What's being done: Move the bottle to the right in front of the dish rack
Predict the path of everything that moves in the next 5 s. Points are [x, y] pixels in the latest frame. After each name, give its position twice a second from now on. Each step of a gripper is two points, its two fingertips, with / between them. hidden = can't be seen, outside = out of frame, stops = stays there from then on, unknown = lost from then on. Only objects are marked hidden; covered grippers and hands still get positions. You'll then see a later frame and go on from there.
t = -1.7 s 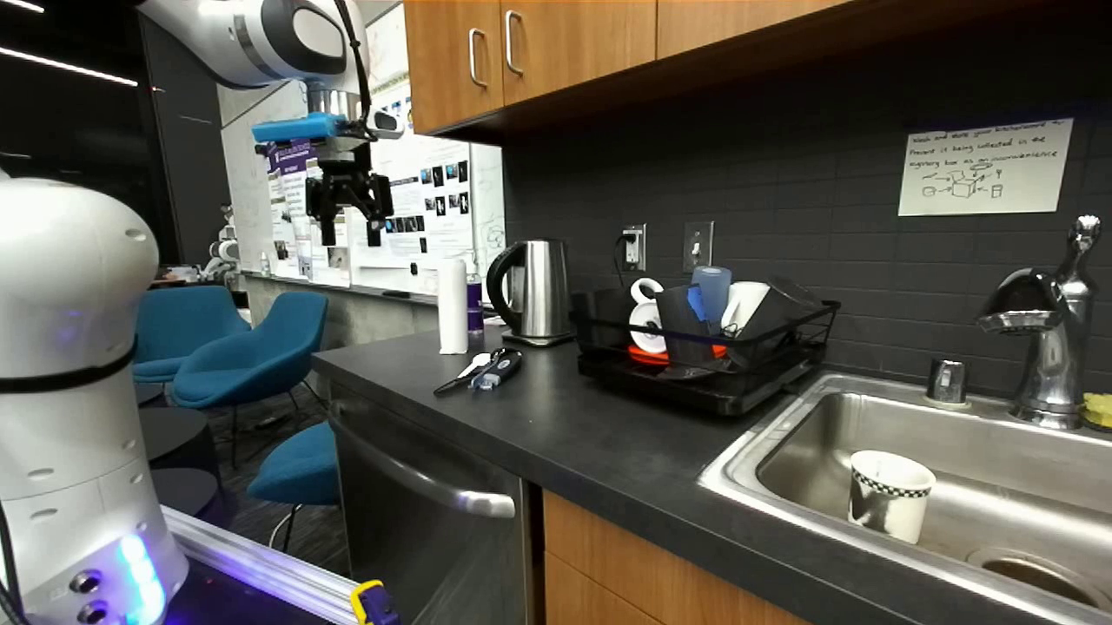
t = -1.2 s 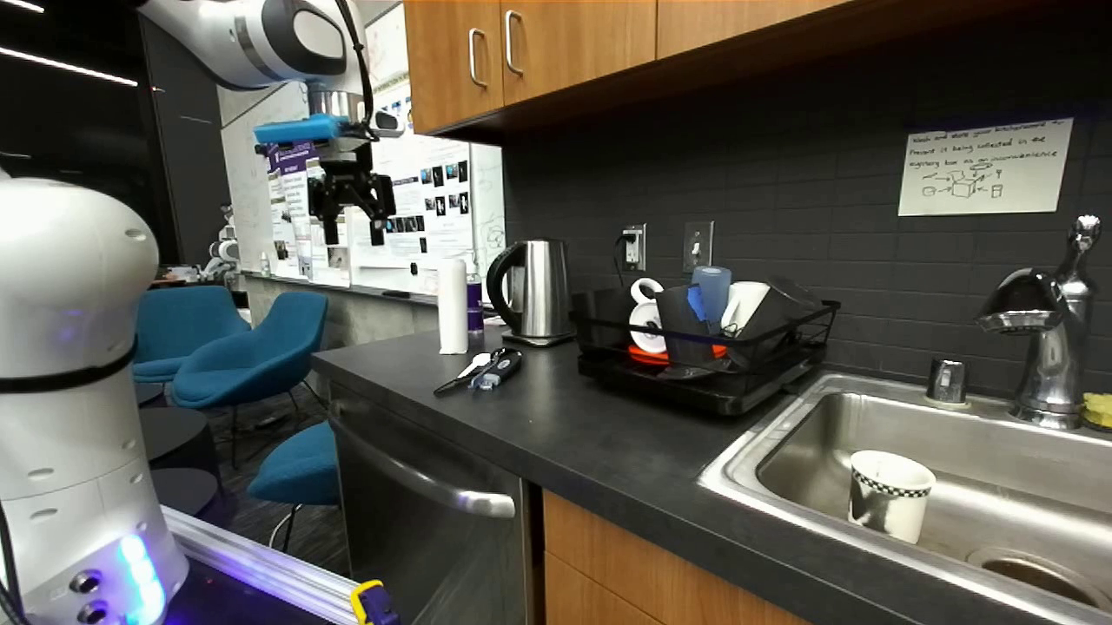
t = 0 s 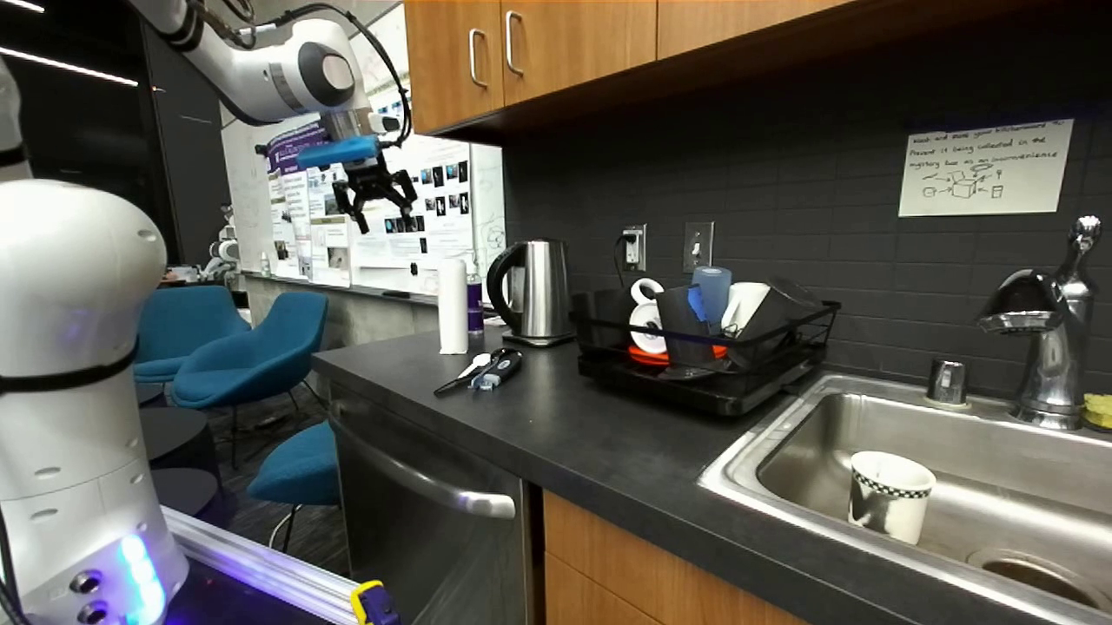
purple pump bottle: [474, 299] [474, 299] [474, 299] [474, 299] [474, 299] [474, 299] [474, 299] [475, 299] [473, 298] [462, 297] [422, 290]
gripper: [408, 228]/[368, 234] [430, 225]/[392, 232] [450, 231]/[414, 239] [463, 247]/[430, 254] [479, 255]/[447, 260] [483, 259]/[453, 264] [484, 266]/[456, 271] [479, 270]/[467, 272] [477, 269]/[468, 270] [461, 268]/[451, 269] [432, 259]/[421, 259]

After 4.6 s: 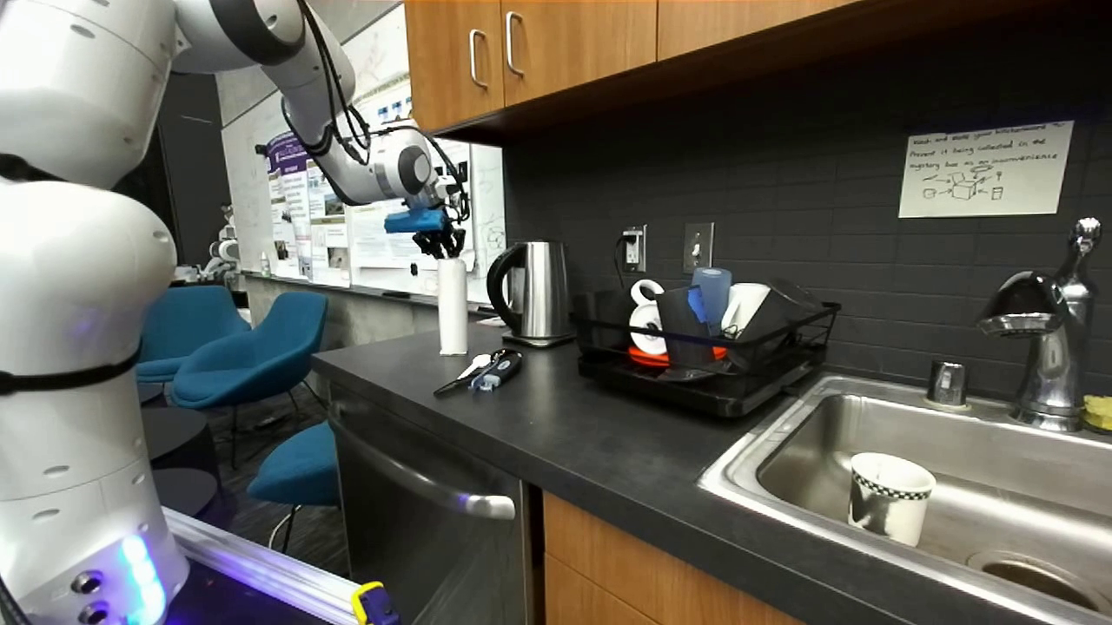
purple pump bottle: hidden [420, 290] [386, 292] [356, 300] [351, 299] [378, 294] [404, 289] [429, 287] [448, 296] [480, 294] [522, 283]
gripper: [456, 266]/[446, 266] [426, 258]/[415, 258] [393, 258]/[382, 258] [364, 263]/[351, 263] [358, 257]/[345, 258] [375, 246]/[360, 247] [419, 237]/[404, 237] [440, 238]/[425, 238] [461, 245]/[447, 245] [498, 237]/[482, 236] [540, 218]/[523, 217]

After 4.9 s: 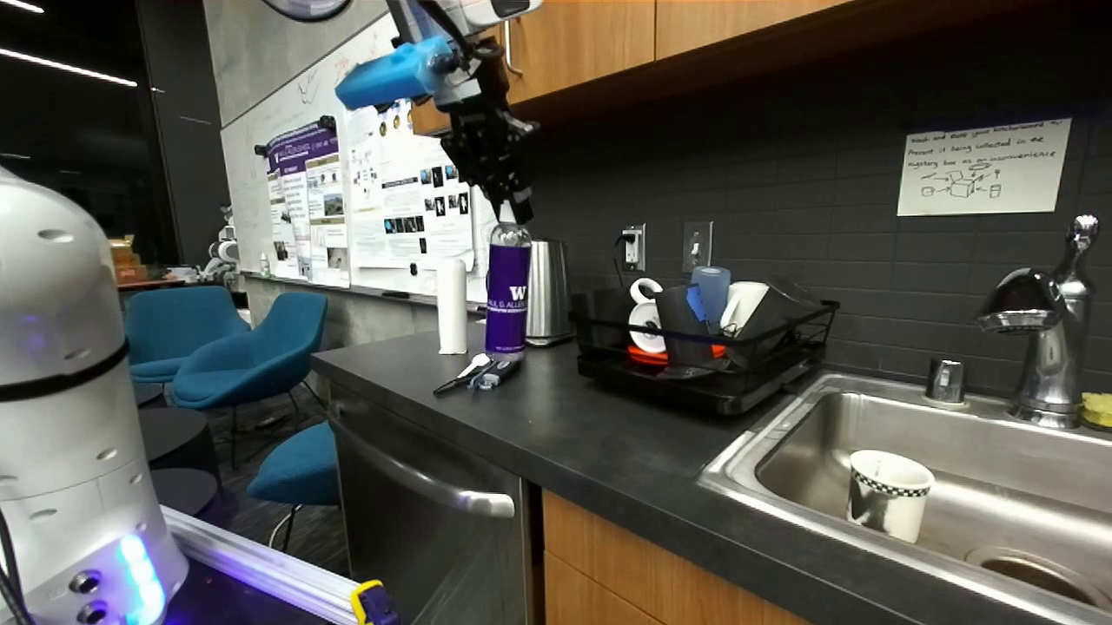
purple pump bottle: [507, 285] [563, 277] [600, 288] [635, 301] [671, 314] [664, 331] [668, 348] [668, 361] [668, 369] stops
gripper: [527, 223]/[511, 222] [584, 209]/[565, 209] [659, 207]/[638, 210] [691, 226]/[670, 229] [688, 247]/[669, 248] [681, 266]/[664, 265] [686, 285]/[670, 284] [687, 298]/[671, 297] [687, 306]/[670, 304] [689, 310]/[672, 309] [700, 306]/[665, 303]

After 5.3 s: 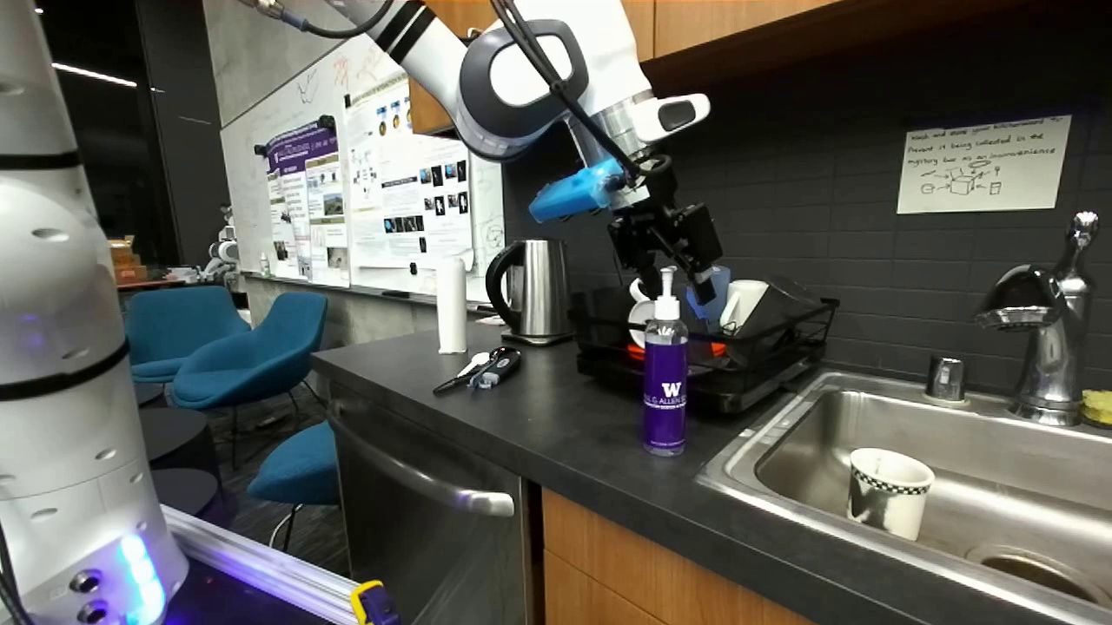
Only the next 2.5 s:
gripper: [707, 299]/[661, 296] [720, 273]/[666, 275] [679, 219]/[627, 226] [603, 193]/[557, 199] [539, 192]/[497, 197] [503, 195]/[463, 201]

